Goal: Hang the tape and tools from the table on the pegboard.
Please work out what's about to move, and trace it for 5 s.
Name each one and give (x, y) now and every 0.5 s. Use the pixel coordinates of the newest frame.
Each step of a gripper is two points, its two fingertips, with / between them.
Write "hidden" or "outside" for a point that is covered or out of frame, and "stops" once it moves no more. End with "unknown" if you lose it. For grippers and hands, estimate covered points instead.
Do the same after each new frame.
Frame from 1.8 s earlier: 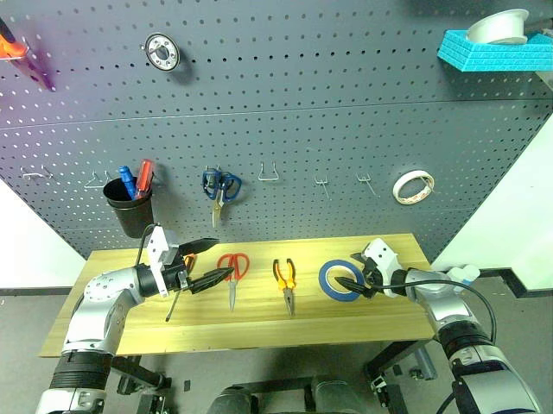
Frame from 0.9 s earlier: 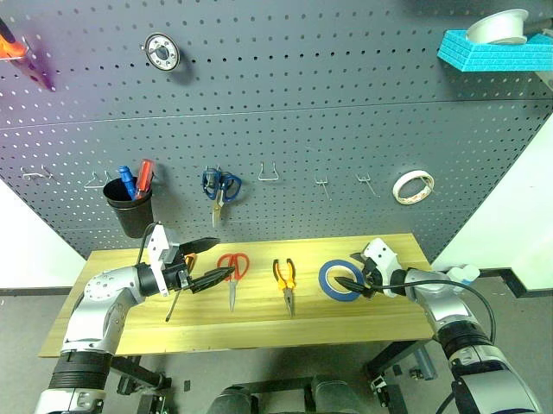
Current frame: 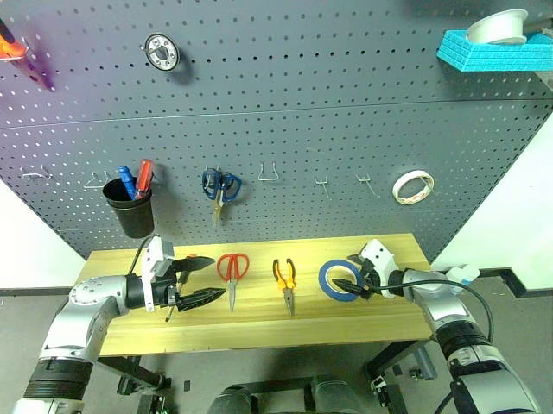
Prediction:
blue tape roll: (341, 280) (341, 280) (341, 280) (344, 281) (345, 281) (345, 279) (343, 263) (362, 252) (381, 237) (390, 212) (372, 206)
left gripper: (215, 260)/(226, 290) (216, 266)/(227, 296) (216, 271)/(227, 302) (214, 272)/(225, 303) (212, 273)/(223, 305) (210, 273)/(222, 305) (211, 263)/(223, 294) (210, 254)/(222, 284) (212, 248)/(223, 277) (216, 243)/(227, 273) (217, 245)/(229, 276)
right gripper: (332, 279)/(347, 257) (331, 288)/(343, 265) (333, 298)/(342, 274) (339, 307)/(347, 285) (344, 303)/(348, 292) (344, 297)/(348, 290) (338, 284)/(342, 276) (353, 274)/(359, 266) (368, 259)/(376, 251) (372, 234)/(383, 226) (357, 229)/(366, 220)

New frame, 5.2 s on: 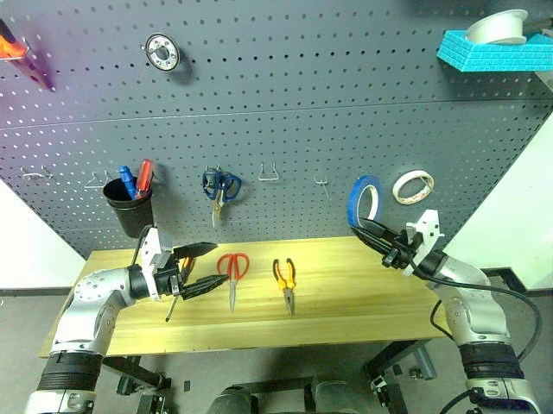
blue tape roll: (365, 204) (335, 205) (339, 197) (331, 199) (331, 199) (323, 200) (332, 201) (334, 198) (334, 198) (337, 196) (342, 194)
red-handled scissors: (232, 275) (232, 275) (232, 275) (232, 275) (232, 275) (234, 275) (238, 274) (240, 271) (240, 270) stops
left gripper: (218, 246)/(230, 277) (219, 247)/(232, 277) (219, 248)/(232, 279) (218, 248)/(231, 279) (215, 250)/(228, 281) (205, 253)/(219, 284) (194, 259)/(210, 289) (184, 269)/(200, 300) (153, 261)/(174, 292) (145, 261)/(168, 293) (146, 261)/(169, 294)
right gripper: (351, 227)/(359, 218) (322, 229)/(332, 220) (324, 217)/(333, 210) (318, 217)/(329, 208) (311, 233)/(334, 212) (310, 249)/(331, 229) (285, 259)/(309, 242) (281, 267)/(305, 256) (278, 277)/(304, 270) (279, 279)/(305, 274) (279, 278)/(304, 275)

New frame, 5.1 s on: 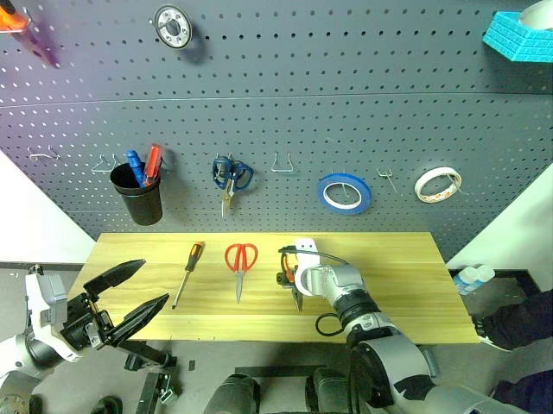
orange and black pliers: (294, 280) (292, 278) (292, 274) (296, 272) (296, 270) (293, 256) (288, 230) (280, 177) (273, 139) (276, 129) (270, 116)
left gripper: (146, 260)/(169, 294) (147, 256)/(172, 289) (148, 252)/(174, 285) (150, 248)/(175, 279) (152, 238)/(175, 269) (156, 234)/(178, 264) (160, 234)/(182, 263) (162, 232)/(184, 260) (161, 231)/(184, 259) (156, 232)/(181, 259) (145, 225)/(172, 252)
right gripper: (279, 278)/(304, 275) (283, 277)/(300, 275) (287, 276)/(297, 274) (290, 276)/(299, 272) (290, 274)/(302, 268) (286, 264)/(300, 254) (281, 241)/(297, 229) (270, 191)/(289, 181) (261, 152)/(280, 145) (262, 138)/(282, 134) (257, 123)/(278, 120)

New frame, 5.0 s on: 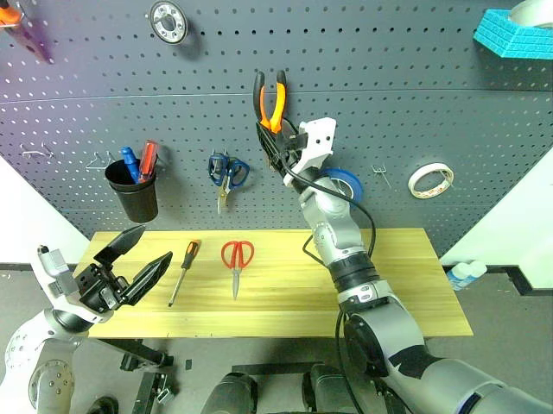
blue tape roll: (336, 190) (336, 190) (336, 187) (338, 183) (341, 181) (342, 181) (344, 179) (342, 179) (341, 179) (339, 179) (335, 179)
orange and black pliers: (270, 116) (277, 113) (277, 116) (279, 131) (280, 142) (280, 139) (275, 137) (276, 137) (277, 137) (275, 137) (270, 137)
left gripper: (145, 225)/(172, 252) (143, 228)/(170, 254) (145, 232)/(172, 260) (143, 235)/(170, 263) (142, 234)/(169, 262) (142, 232)/(170, 260) (146, 227)/(172, 255) (155, 222)/(180, 248) (172, 244)/(202, 259) (192, 260)/(226, 267) (209, 257)/(243, 262)
right gripper: (257, 123)/(278, 120) (264, 121)/(284, 118) (264, 122)/(284, 120) (267, 139)/(288, 134) (268, 147)/(295, 137) (266, 138)/(304, 122) (270, 140)/(310, 122) (284, 198)/(311, 174) (295, 226)/(316, 198) (302, 247)/(319, 216) (297, 243)/(316, 213)

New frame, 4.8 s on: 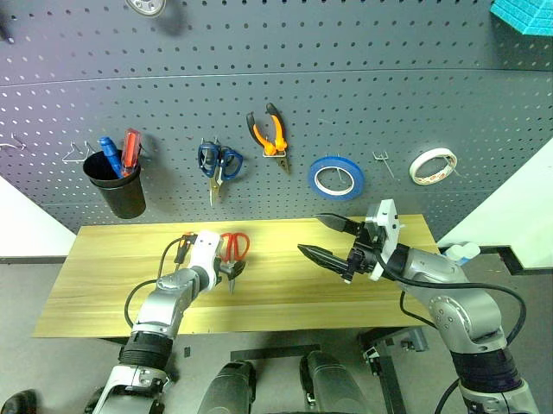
red-handled scissors: (232, 255) (232, 255) (232, 255) (232, 255) (232, 255) (229, 255) (231, 255) (225, 248) (218, 242) (215, 234) (211, 226)
left gripper: (210, 257)/(245, 262) (208, 258)/(239, 262) (215, 264)/(244, 267) (216, 265)/(243, 269) (219, 263)/(240, 266) (224, 264)/(229, 265) (225, 264)/(231, 265) (219, 258)/(225, 260) (213, 253)/(219, 255) (208, 245)/(217, 248) (202, 237)/(212, 242)
right gripper: (297, 246)/(315, 216) (296, 238)/(316, 208) (296, 237)/(315, 206) (296, 235)/(316, 205) (296, 231)/(317, 202) (296, 229)/(317, 200) (300, 230)/(319, 199) (316, 240)/(330, 208) (332, 250)/(340, 216) (343, 248)/(348, 217) (353, 243)/(353, 215)

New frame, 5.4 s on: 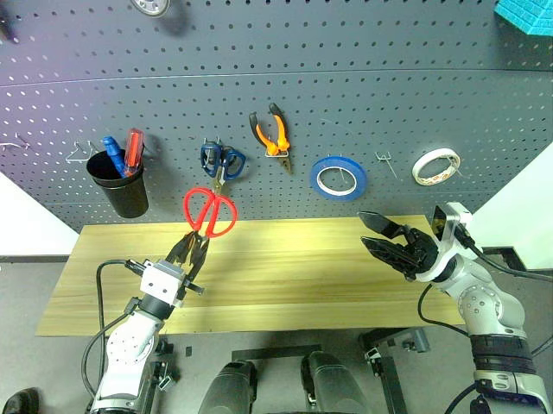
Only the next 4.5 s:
red-handled scissors: (207, 220) (210, 206) (215, 187) (218, 179) (218, 176) (219, 175) (220, 175) (219, 176) (218, 174) (216, 169)
left gripper: (196, 230)/(208, 237) (199, 217)/(211, 224) (204, 199)/(217, 208) (207, 191)/(220, 199) (198, 189)/(225, 200) (189, 201)/(224, 214) (176, 220)/(211, 230) (158, 239)/(192, 244) (153, 247)/(185, 250) (157, 248)/(188, 251)
right gripper: (360, 238)/(358, 213) (358, 240)/(356, 214) (355, 242)/(353, 216) (354, 243)/(353, 217) (353, 243)/(352, 217) (349, 247)/(345, 215) (336, 256)/(332, 221) (320, 265)/(321, 230) (316, 269)/(318, 233) (320, 272)/(321, 234)

